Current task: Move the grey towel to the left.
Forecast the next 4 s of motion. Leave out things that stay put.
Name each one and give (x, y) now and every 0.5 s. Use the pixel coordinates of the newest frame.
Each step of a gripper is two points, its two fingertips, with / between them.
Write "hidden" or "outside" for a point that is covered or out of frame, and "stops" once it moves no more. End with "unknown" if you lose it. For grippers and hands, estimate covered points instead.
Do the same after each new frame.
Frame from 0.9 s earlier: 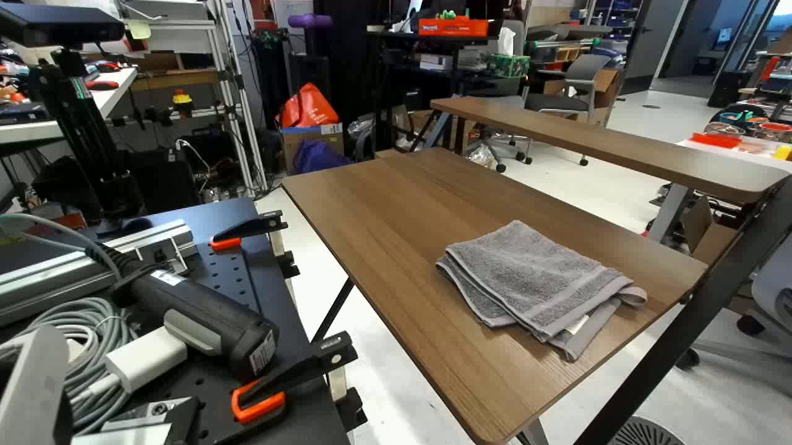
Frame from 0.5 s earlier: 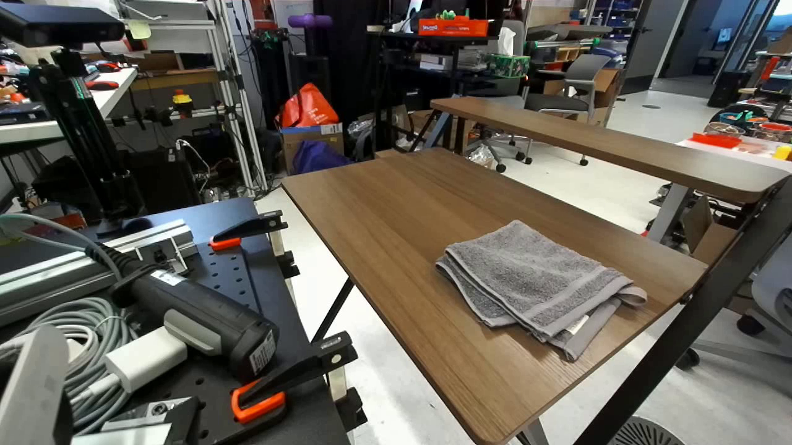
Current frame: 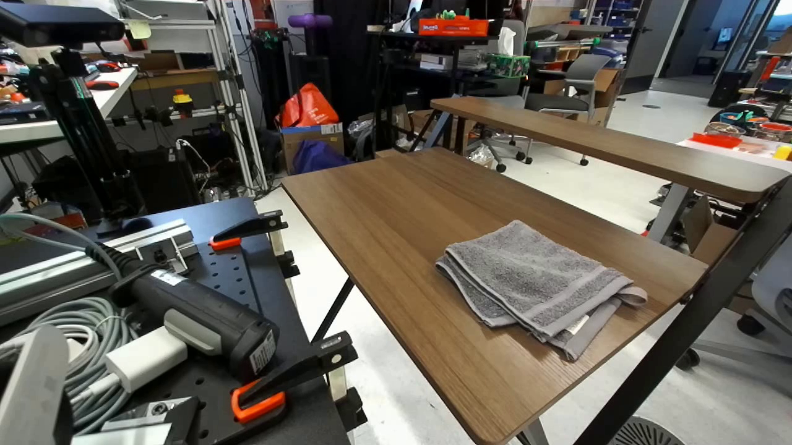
grey towel: (538, 284) (538, 284) (538, 284) (538, 284) (538, 284) (532, 280) (509, 259) (470, 224) (450, 205)
gripper: outside outside (533, 78)/(485, 74) (566, 212)/(520, 184) (546, 267)/(515, 231) (531, 285)/(507, 250) (506, 260)/(483, 232) (466, 218)/(443, 200) (456, 195)/(432, 181)

